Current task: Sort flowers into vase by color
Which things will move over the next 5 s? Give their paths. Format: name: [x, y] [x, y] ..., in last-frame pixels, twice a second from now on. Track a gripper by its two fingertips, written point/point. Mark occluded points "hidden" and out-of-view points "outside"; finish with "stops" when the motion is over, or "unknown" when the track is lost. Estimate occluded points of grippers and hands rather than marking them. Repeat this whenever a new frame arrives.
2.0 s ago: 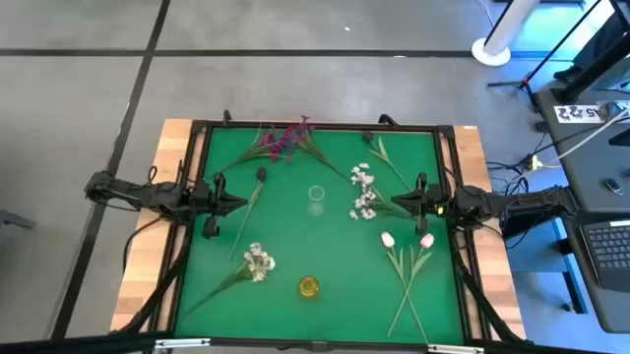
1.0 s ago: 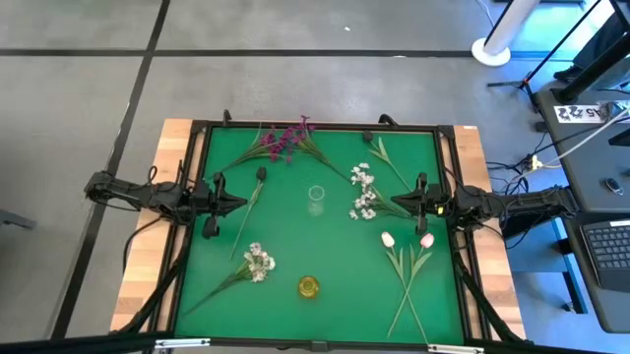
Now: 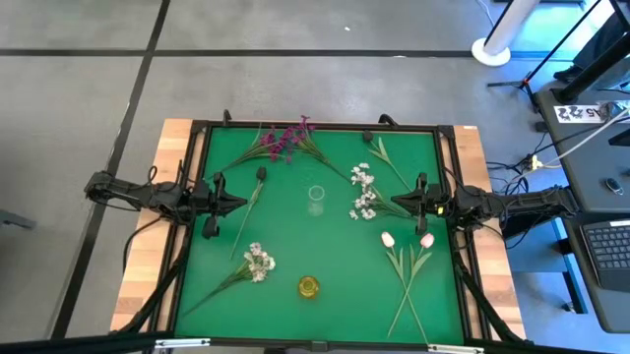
robot's right gripper: [391, 200]/[391, 200] [392, 198]/[392, 198] [392, 196]/[392, 196] [394, 190]/[394, 190] [388, 185]/[388, 185] [398, 203]/[400, 198] [399, 214]/[405, 202] [400, 210]/[407, 199] [399, 207]/[407, 198] [390, 215]/[396, 204] [391, 215]/[395, 208]

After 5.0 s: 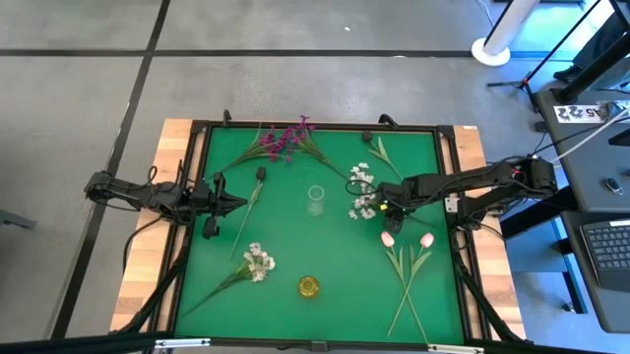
white flower bunch: [374, 197] [376, 183] [367, 148] [350, 141] [318, 150] [308, 157] [303, 166] [298, 175] [293, 182] stops
robot's right gripper: [391, 215]/[395, 208] [393, 201]/[393, 201] [368, 170]/[368, 169] [337, 166]/[337, 166] [315, 172]/[315, 172] [309, 178]/[309, 178] [312, 191]/[313, 176] [331, 189]/[333, 170] [351, 185]/[356, 167] [353, 187]/[358, 169] [353, 193]/[357, 176]

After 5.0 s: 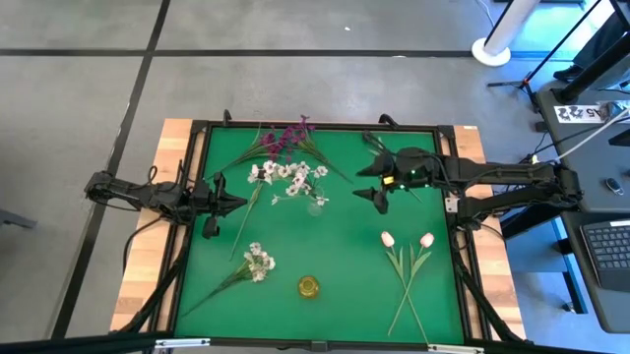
robot's right gripper: [353, 193]/[357, 176] [370, 199]/[375, 183] [382, 223]/[386, 205] [390, 242]/[394, 223] [393, 251]/[398, 231] [391, 248]/[397, 228] [386, 247]/[392, 227] [392, 258]/[399, 241] [405, 266]/[418, 255] [414, 272]/[430, 263] [410, 271]/[426, 267]

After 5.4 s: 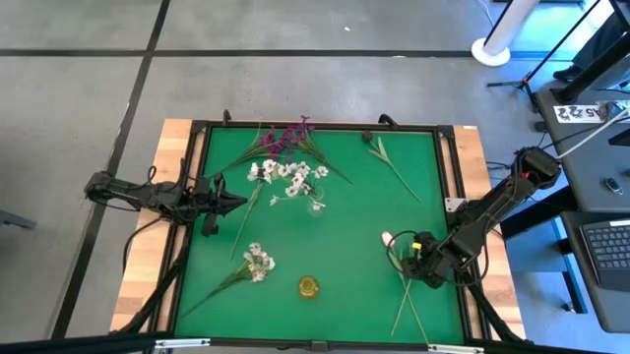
pink tulip: [412, 275] [412, 274] [404, 270] [403, 258] [402, 247] [403, 225] [375, 191] [340, 171] [327, 165] [323, 169] [323, 171]
robot's right gripper: [408, 268]/[420, 266] [403, 268]/[414, 265] [397, 264]/[407, 262] [402, 265]/[408, 263] [407, 265]/[407, 265] [394, 223]/[394, 223] [381, 178]/[381, 178] [334, 176]/[334, 176] [311, 169]/[311, 169] [312, 176]/[312, 176] [320, 182]/[321, 178]

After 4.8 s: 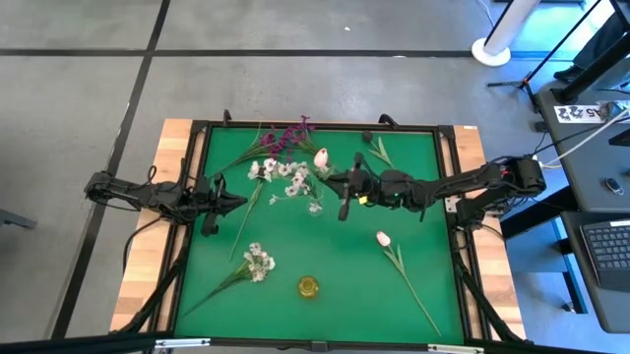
black tulip: [251, 205] [251, 205] [251, 205] [251, 205] [251, 205] [251, 205] [249, 205] [245, 206] [235, 206] [222, 227] [228, 245]
robot's left gripper: [246, 201]/[246, 201] [246, 199]/[246, 199] [241, 189]/[241, 194] [244, 198]/[247, 207] [241, 203]/[248, 210] [246, 203]/[253, 209] [243, 204]/[250, 211] [244, 209]/[244, 209] [228, 210]/[228, 210] [223, 228]/[223, 228] [209, 249]/[209, 249]
robot's right gripper: [319, 179]/[320, 178] [319, 191]/[323, 177] [330, 198]/[336, 175] [354, 201]/[361, 178] [357, 207]/[364, 184] stops

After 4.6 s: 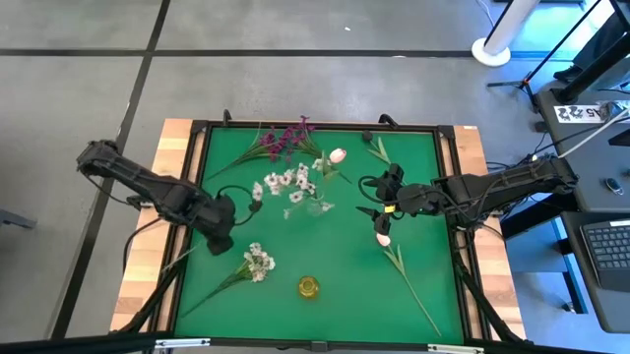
black tulip: [219, 232] [231, 249] [242, 265] [264, 275] [296, 276] [301, 269] [301, 264] [306, 263] stops
robot's left gripper: [220, 234]/[220, 234] [209, 254]/[209, 254] [232, 275]/[232, 275] [271, 273]/[271, 273] [295, 286]/[295, 286] [290, 270]/[290, 270] [302, 273]/[302, 273] [305, 275]/[305, 275] [308, 269]/[306, 276] [295, 256]/[294, 272] [262, 231]/[266, 245]
robot's right gripper: [357, 207]/[364, 185] [357, 207]/[364, 185] [354, 208]/[361, 186] [349, 212]/[353, 189] [356, 220]/[358, 195] [357, 221]/[359, 196] [357, 221]/[359, 195] [357, 221]/[359, 195] [357, 221]/[359, 195] [357, 221]/[360, 196] [359, 215]/[364, 190]

